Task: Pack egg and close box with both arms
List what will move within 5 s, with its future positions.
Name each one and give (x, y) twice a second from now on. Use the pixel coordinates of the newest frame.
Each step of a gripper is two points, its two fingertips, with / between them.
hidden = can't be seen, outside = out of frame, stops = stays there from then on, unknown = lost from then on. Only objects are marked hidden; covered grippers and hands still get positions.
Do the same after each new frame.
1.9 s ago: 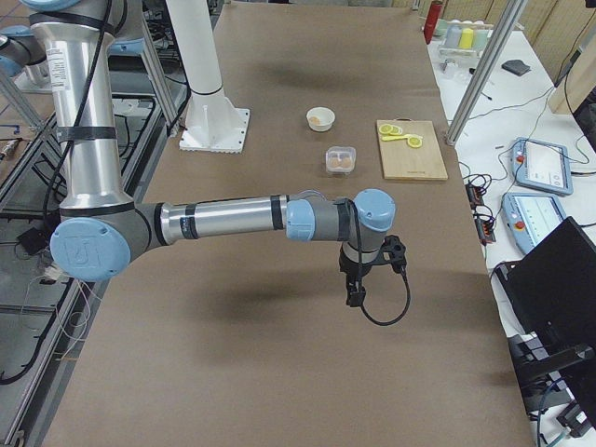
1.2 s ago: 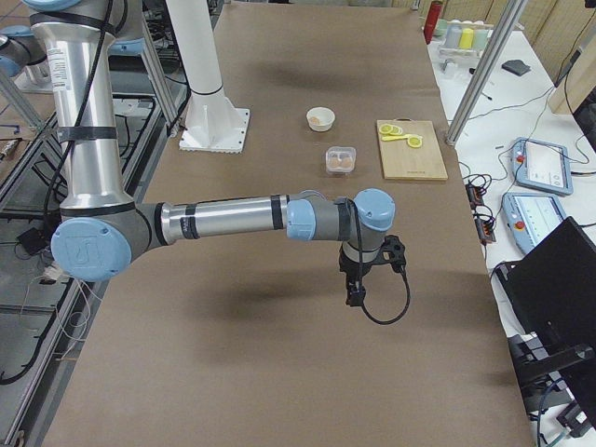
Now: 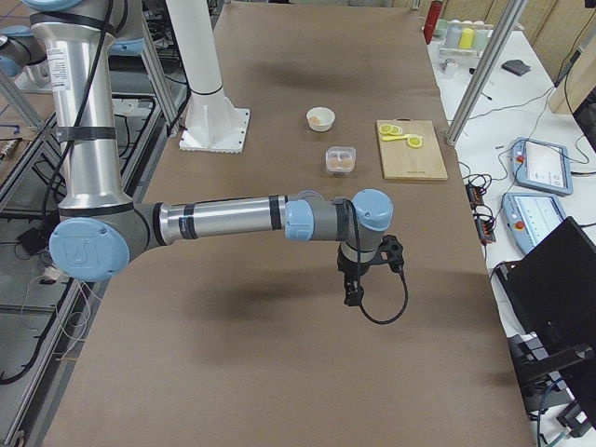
robot's left gripper: outside outside (347, 0)/(341, 7) (352, 28)/(343, 34) (346, 62)/(334, 68) (339, 87)/(326, 94) (331, 107)/(318, 113) (322, 114)/(311, 120) (320, 116)/(311, 121) stops
robot's right gripper: (342, 273)/(348, 303) (342, 272)/(348, 303) (342, 269)/(348, 299) (342, 266)/(349, 297) (341, 265)/(348, 295) (340, 263)/(348, 292) (338, 262)/(346, 291) stops

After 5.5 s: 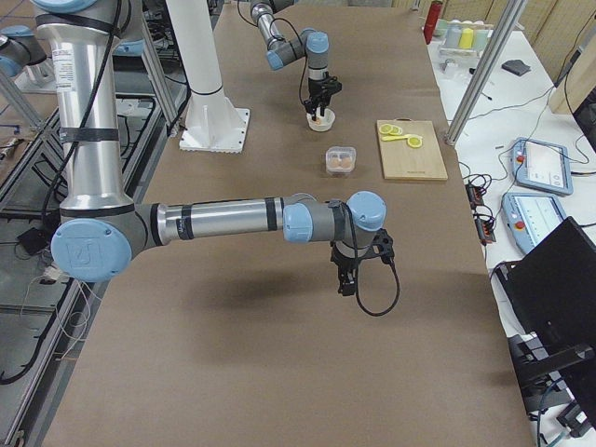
brown egg: (315, 120) (315, 120) (316, 120) (321, 117) (329, 112) (335, 122) (341, 134) (339, 137) (337, 141) stops
robot's left gripper: (324, 119)/(316, 124) (321, 121)/(314, 126) (320, 123)/(313, 128) (320, 123)/(313, 127) (330, 116)/(323, 120) (344, 118)/(336, 122) (347, 133)/(339, 139) (348, 137)/(340, 143) (345, 141)/(337, 147) (343, 145)/(335, 151) (343, 147)/(335, 153)

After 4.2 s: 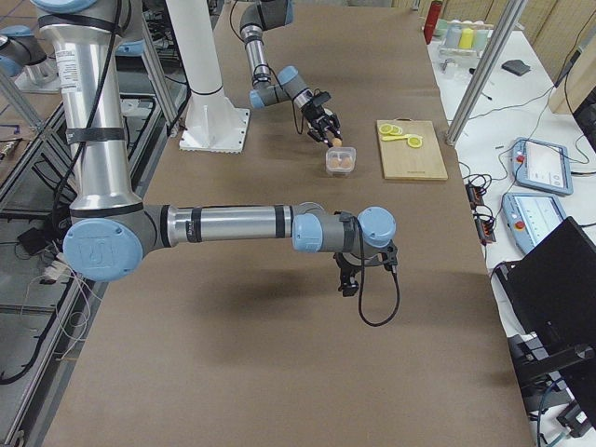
brown egg: (336, 142) (336, 143) (336, 144) (335, 147) (334, 153) (333, 155) (333, 155) (333, 155) hidden hidden hidden
robot's left gripper: (343, 144)/(335, 150) (343, 147)/(335, 153) (343, 146)/(335, 152) (344, 144)/(336, 150) (347, 139)/(333, 150) (348, 138)/(333, 149) (364, 125)/(353, 131) (372, 101)/(370, 102) (376, 66)/(377, 71) (379, 32)/(377, 42) (375, 12)/(373, 21)
robot's right gripper: (337, 260)/(342, 290) (337, 260)/(342, 290) (337, 260)/(342, 290) (338, 260)/(343, 289) (338, 259)/(343, 289) (338, 258)/(344, 288) (342, 254)/(348, 283) (359, 235)/(364, 263) (365, 219)/(373, 244) (357, 192)/(361, 212) (345, 179)/(346, 186)

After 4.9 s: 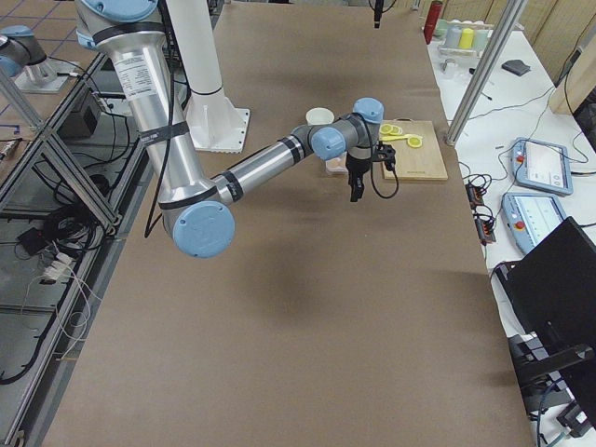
robot's left gripper: (376, 13)/(374, 22) (371, 10)/(369, 18) (369, 8)/(368, 16) (370, 5)/(368, 13) (367, 1)/(367, 8) outside/(361, 5) outside outside/(340, 2) stops
robot's right gripper: (346, 181)/(348, 190) (343, 165)/(343, 165) (346, 150)/(346, 150) (355, 143)/(355, 143) (372, 162)/(372, 162) (383, 212)/(383, 212) (364, 264)/(364, 264) (347, 283)/(347, 283) (347, 277)/(348, 286) (342, 266)/(344, 295) (342, 271)/(345, 301)

